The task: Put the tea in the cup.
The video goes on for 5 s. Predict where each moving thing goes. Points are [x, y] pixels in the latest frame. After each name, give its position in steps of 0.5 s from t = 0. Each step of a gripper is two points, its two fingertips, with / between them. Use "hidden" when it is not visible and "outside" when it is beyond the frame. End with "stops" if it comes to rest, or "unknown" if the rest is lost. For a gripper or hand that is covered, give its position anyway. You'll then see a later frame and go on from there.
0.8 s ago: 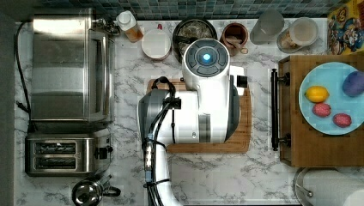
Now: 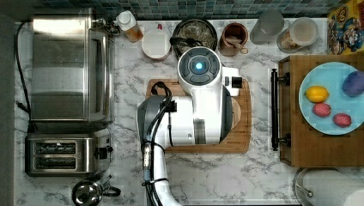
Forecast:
gripper: [205, 95]/[201, 91] [189, 111]/[186, 108] [174, 120]/[170, 118] [169, 121]/[165, 119] [172, 120]/[161, 114] [176, 124]/[154, 111] [179, 127]/[158, 114] [180, 128]/[159, 116] [178, 128]/[157, 115] [180, 128]/[160, 115] [178, 126]/[157, 113]

